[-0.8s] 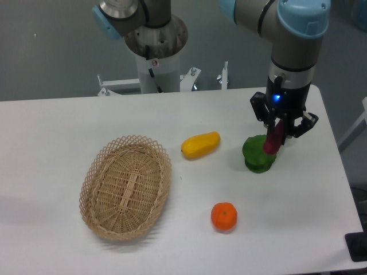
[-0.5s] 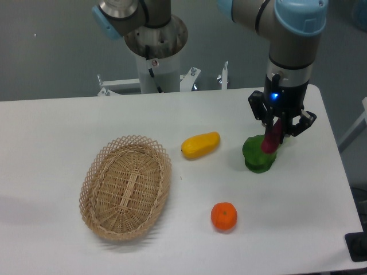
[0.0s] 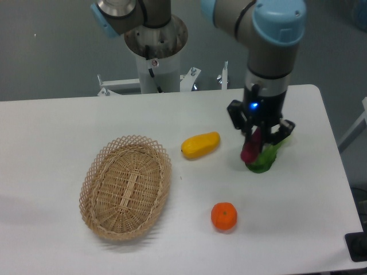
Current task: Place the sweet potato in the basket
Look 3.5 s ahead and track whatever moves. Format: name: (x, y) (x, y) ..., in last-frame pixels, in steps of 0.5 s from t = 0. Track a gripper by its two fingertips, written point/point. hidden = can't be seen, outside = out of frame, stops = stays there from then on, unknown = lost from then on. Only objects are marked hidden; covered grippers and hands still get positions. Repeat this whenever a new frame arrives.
purple sweet potato: (252, 146) (190, 165) (140, 180) (132, 181) (128, 181) stops
gripper: (256, 139)/(250, 137) (188, 161)/(182, 159) (144, 175)/(139, 174) (135, 181)/(131, 179) (132, 181)/(123, 176) (141, 182)/(116, 170) (190, 172)/(159, 166) (263, 134)/(231, 123)

